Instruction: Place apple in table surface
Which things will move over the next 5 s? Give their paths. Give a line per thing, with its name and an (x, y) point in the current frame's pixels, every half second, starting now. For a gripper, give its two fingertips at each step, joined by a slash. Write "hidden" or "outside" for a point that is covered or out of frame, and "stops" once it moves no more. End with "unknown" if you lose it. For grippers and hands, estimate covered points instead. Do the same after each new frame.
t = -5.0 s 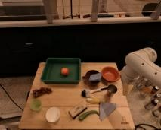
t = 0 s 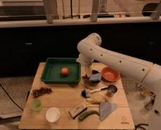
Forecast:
robot's right gripper: (88, 76)/(78, 63) (87, 75)/(75, 62) (85, 75)/(74, 63) (84, 75)/(72, 63) (82, 75)/(70, 64) (81, 75)/(69, 64) (79, 75)/(67, 66) (79, 75)/(66, 67) stops

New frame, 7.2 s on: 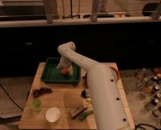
red apple: (65, 72) (66, 71) (68, 71) (69, 71) (71, 71) (72, 71) (74, 71) (76, 73) (78, 75) (80, 76) (82, 78)
robot's right gripper: (70, 76)/(58, 70) (67, 75)/(62, 73) (66, 74)/(65, 74) (66, 72)/(65, 71) (66, 70)/(65, 70) (70, 71)/(69, 71) (73, 73)/(72, 73) (77, 75)/(76, 75) (80, 77)/(79, 77) (81, 78)/(80, 78) (82, 79)/(81, 79)

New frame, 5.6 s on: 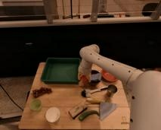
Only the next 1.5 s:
red apple: (84, 80) (83, 81) (82, 82) (81, 82)
robot's right gripper: (82, 81)/(81, 81) (82, 82)/(81, 82) (80, 83)/(79, 83) (78, 85)/(77, 85)

